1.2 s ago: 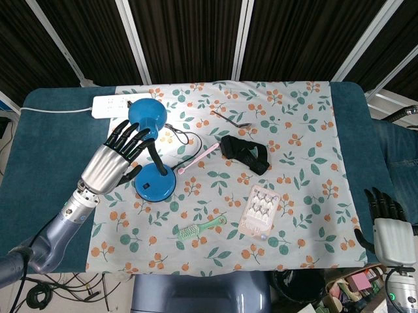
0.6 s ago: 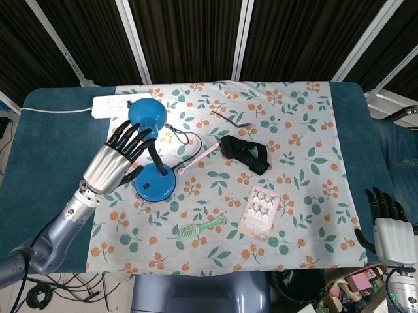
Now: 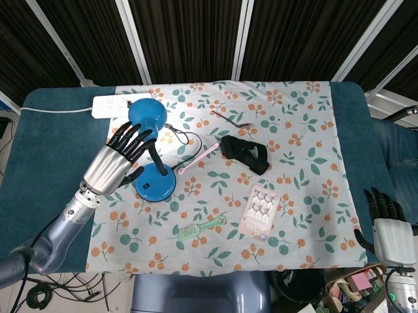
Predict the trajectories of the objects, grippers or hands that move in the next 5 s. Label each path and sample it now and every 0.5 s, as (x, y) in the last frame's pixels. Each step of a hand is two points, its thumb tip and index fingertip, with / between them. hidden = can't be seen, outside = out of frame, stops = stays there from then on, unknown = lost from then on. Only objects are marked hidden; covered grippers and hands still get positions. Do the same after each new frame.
left robot hand: (143, 168)/(156, 140) (125, 185)/(136, 160) (114, 203)/(127, 184) (124, 206)/(136, 187) (130, 204)/(143, 186) (132, 203)/(145, 186) (133, 203)/(146, 186) (134, 204)/(146, 186) (135, 202)/(146, 186) (124, 199)/(132, 172) (76, 207)/(70, 169)

